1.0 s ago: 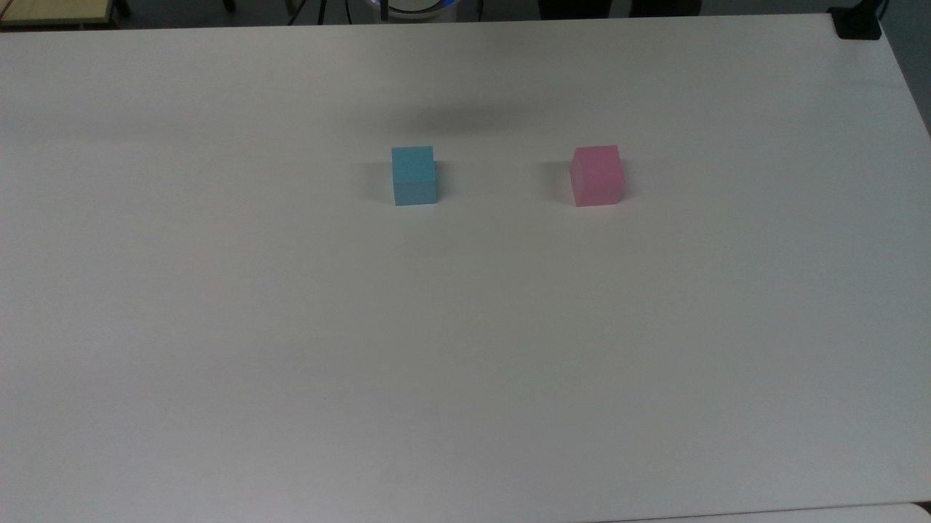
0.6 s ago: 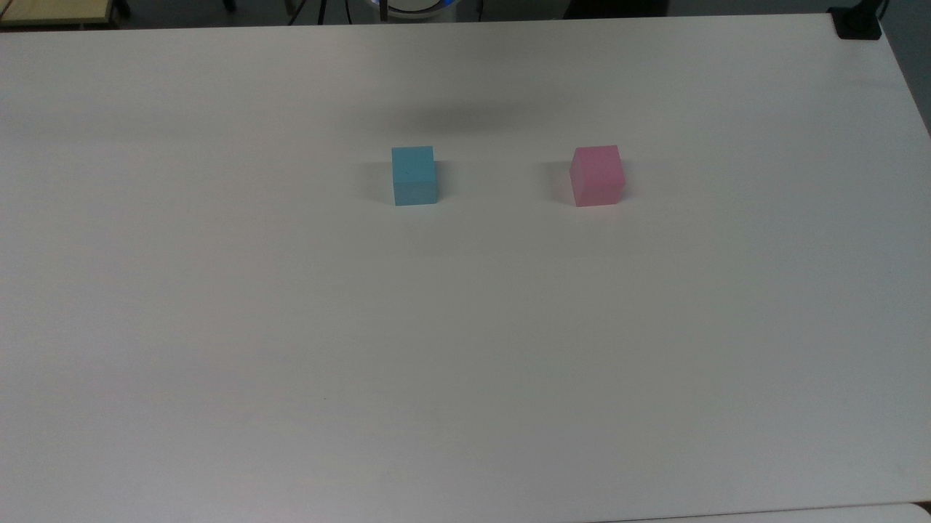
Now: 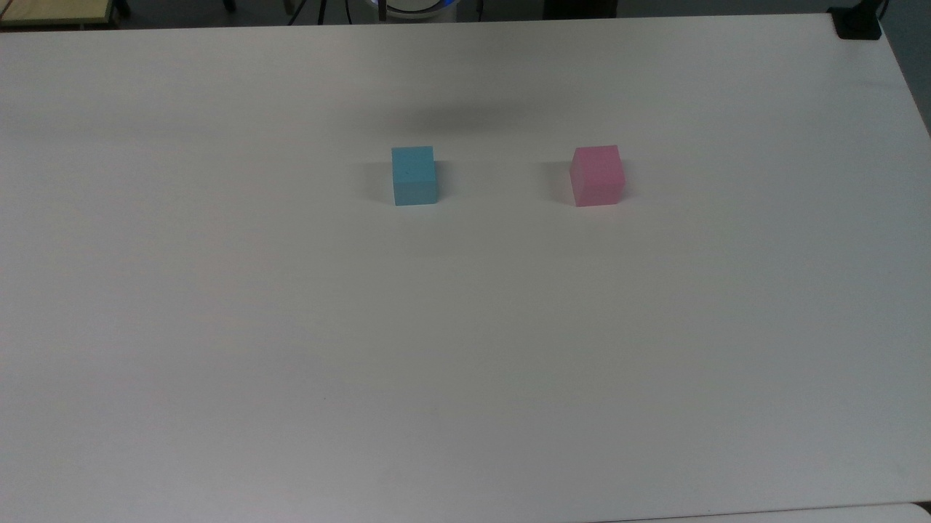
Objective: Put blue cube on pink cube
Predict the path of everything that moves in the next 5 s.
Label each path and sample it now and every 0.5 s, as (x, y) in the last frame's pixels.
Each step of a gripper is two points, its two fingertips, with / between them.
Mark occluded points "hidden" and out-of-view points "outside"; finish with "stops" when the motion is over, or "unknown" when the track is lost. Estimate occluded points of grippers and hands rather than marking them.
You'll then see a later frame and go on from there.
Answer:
blue cube: (415, 176) (415, 176) (415, 176) (415, 176) (415, 176) (415, 176) (415, 176) (415, 176) (415, 176) (417, 177) (386, 131)
gripper: (295, 8)/(378, 13) outside/(375, 5) outside/(373, 1) outside outside/(363, 0) (306, 67)/(382, 71) (353, 128)/(420, 129) (385, 169)/(447, 168) (391, 182)/(449, 180) (400, 184)/(437, 182) (367, 132)/(409, 132)

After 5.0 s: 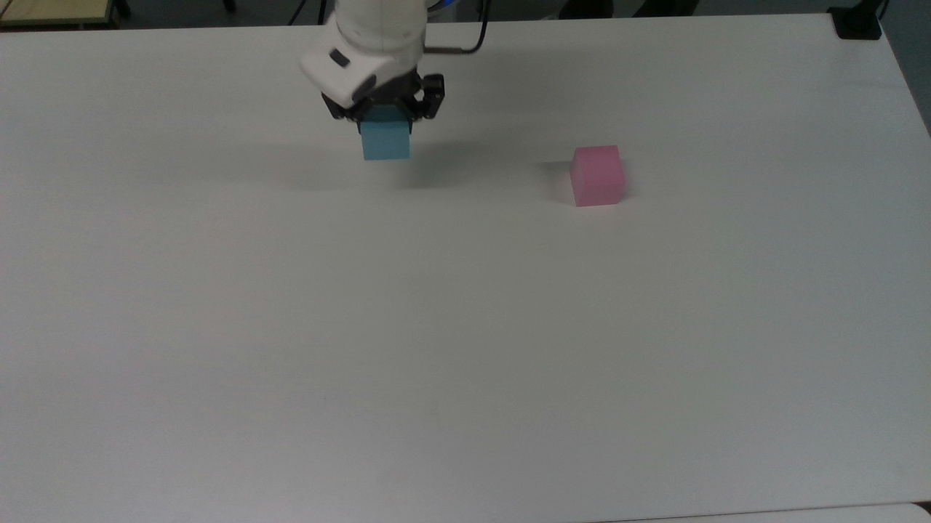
blue cube: (386, 129) (377, 113) (385, 101) (462, 98) (540, 95) (581, 103) (601, 130) (605, 149) stops
gripper: (366, 130)/(408, 130) (356, 115)/(400, 116) (353, 99)/(399, 100) (420, 98)/(465, 96) (525, 93)/(568, 89) (560, 103)/(601, 100) (584, 134)/(623, 132) (589, 153)/(627, 152) (579, 160)/(638, 158) (570, 140)/(637, 139) (487, 61)/(562, 67)

